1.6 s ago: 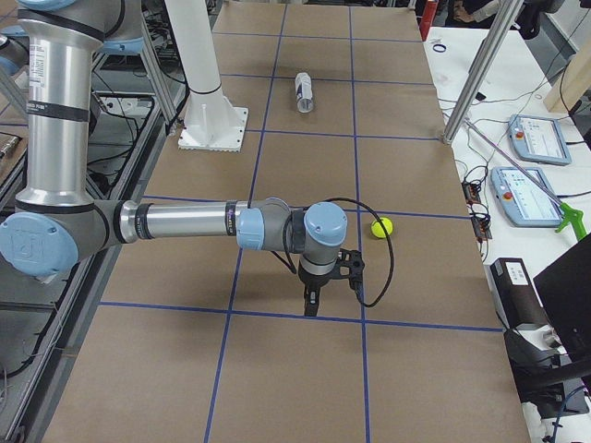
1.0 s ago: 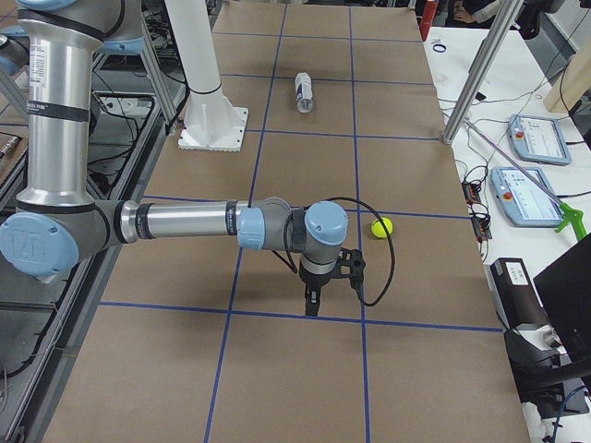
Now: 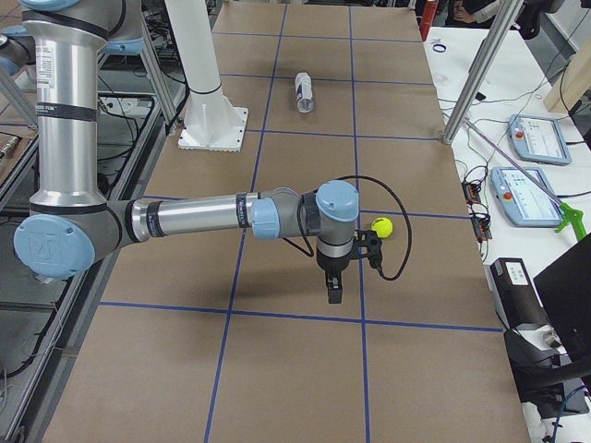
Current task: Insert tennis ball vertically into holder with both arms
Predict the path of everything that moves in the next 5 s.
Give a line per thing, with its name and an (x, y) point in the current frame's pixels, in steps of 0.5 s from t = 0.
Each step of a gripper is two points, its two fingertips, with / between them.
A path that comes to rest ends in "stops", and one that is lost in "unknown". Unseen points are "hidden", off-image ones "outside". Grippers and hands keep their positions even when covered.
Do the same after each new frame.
robot's left gripper: outside outside outside outside/(351, 3) (365, 15)/(348, 20) (344, 41)/(326, 41) (327, 61)/(308, 60) (325, 75)/(306, 75) (317, 88)/(299, 88) (316, 93)/(297, 94) (315, 96)/(296, 97)
robot's right gripper: (329, 271)/(333, 301) (343, 264)/(352, 294) stops

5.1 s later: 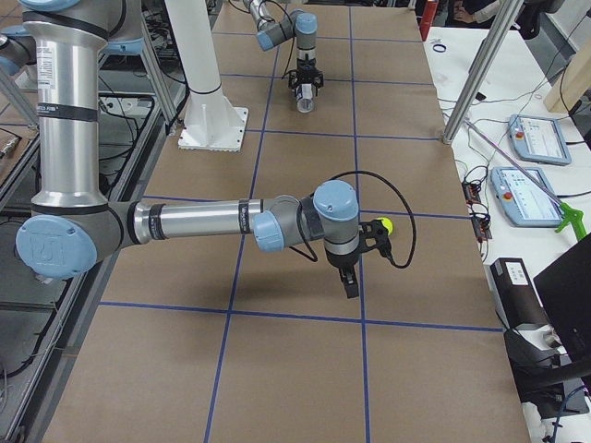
clear tennis ball can: (304, 92) (304, 92) (304, 93) (306, 94) (306, 92) (305, 89) (305, 83) (317, 86) (333, 92) (342, 98) (343, 105)
robot's left gripper: (315, 97)/(296, 98) (316, 102)/(297, 103) (315, 106)/(296, 107) (314, 107)/(297, 108) (314, 107)/(299, 108) (314, 98)/(298, 100) (316, 85)/(299, 88) (336, 76)/(318, 80) (350, 73)/(333, 77) (359, 79)/(344, 83) (359, 90)/(344, 95)

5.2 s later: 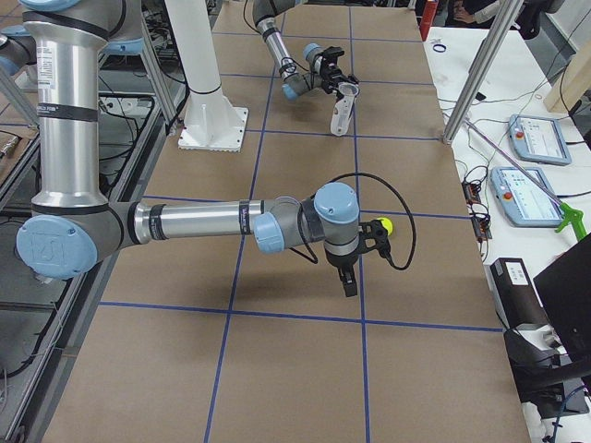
robot's left gripper: (357, 93)/(341, 98) (355, 96)/(339, 100) (355, 96)/(338, 101) (356, 95)/(338, 100) (356, 96)/(337, 101) (354, 98)/(335, 104) (352, 101)/(333, 107) stops
robot's right gripper: (341, 261)/(350, 291) (342, 259)/(350, 289) (342, 258)/(350, 289) (342, 258)/(350, 289) (342, 259)/(350, 289) (342, 259)/(349, 289) (341, 246)/(347, 276) (343, 219)/(346, 245) (347, 195)/(346, 218) (336, 194)/(335, 214) (332, 199)/(332, 219)

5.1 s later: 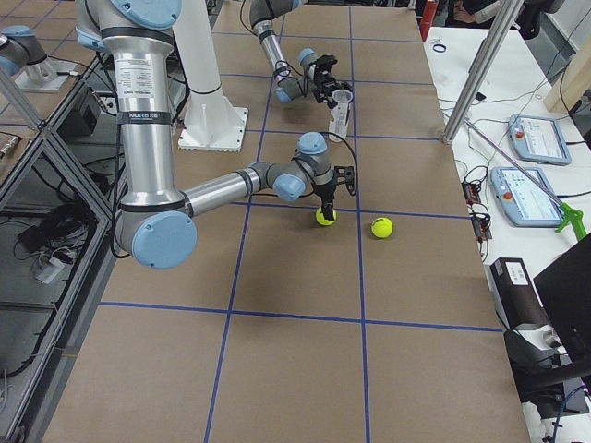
yellow tennis ball: (326, 216) (326, 216) (327, 212) (331, 194) (336, 156) (341, 117) (344, 91) (342, 88) (340, 88) (340, 115) (340, 133)
robot's right gripper: (332, 201)/(332, 220) (328, 208)/(328, 227) (326, 208)/(327, 224) (331, 193)/(332, 207) (342, 150)/(343, 163) (346, 110)/(345, 123) (343, 86)/(340, 99) (340, 81)/(336, 93) (341, 85)/(337, 97) (342, 82)/(336, 98) (344, 81)/(340, 97)

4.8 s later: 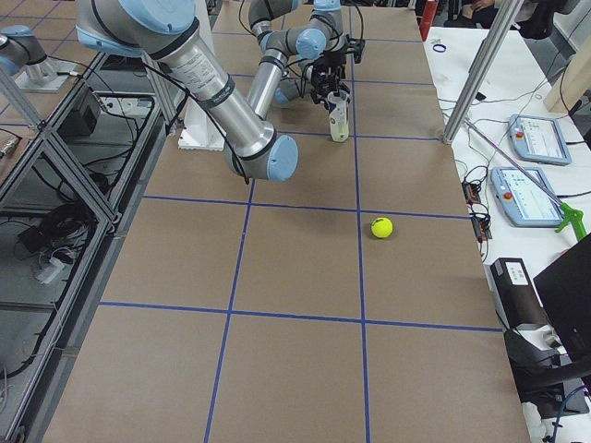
yellow tennis ball: (381, 227) (381, 227) (381, 227) (381, 227) (381, 227) (381, 227) (381, 227) (381, 227) (381, 208) (381, 177) (373, 137)
robot's right gripper: (342, 81)/(337, 97) (351, 83)/(348, 100) (363, 95)/(361, 112) (372, 114)/(374, 132) (392, 154)/(397, 173) (390, 198)/(398, 218) (378, 214)/(384, 234) (374, 218)/(381, 237) (377, 220)/(382, 233) (381, 190)/(385, 204) (367, 130)/(367, 144)

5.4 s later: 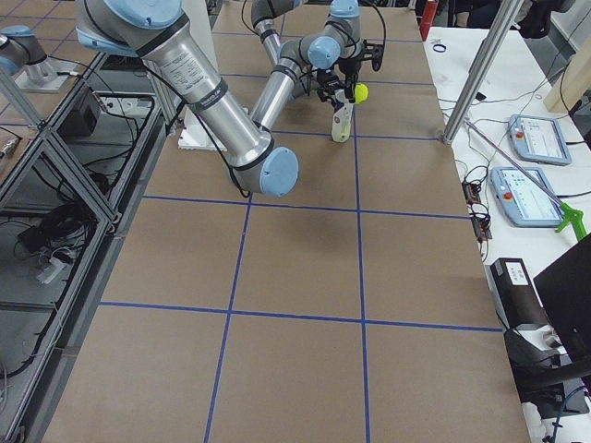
yellow tennis ball: (358, 92) (349, 80) (347, 86) (345, 97) (343, 111) (342, 119) (342, 119) hidden hidden hidden hidden
robot's left gripper: (355, 100)/(336, 107) (354, 101)/(336, 107) (354, 101)/(336, 108) (354, 101)/(335, 108) (354, 101)/(335, 108) (354, 100)/(335, 106) (354, 94)/(335, 100) (362, 84)/(343, 91) (377, 74)/(358, 82) (394, 58)/(377, 67) (407, 39)/(391, 46)
robot's right gripper: (355, 92)/(352, 105) (345, 78)/(343, 90) (344, 74)/(341, 86) (345, 70)/(341, 86) (344, 69)/(340, 86) (351, 74)/(348, 91) (372, 92)/(373, 110) (388, 130)/(393, 150) (385, 191)/(394, 214) (364, 254)/(374, 283) (342, 281)/(350, 313)

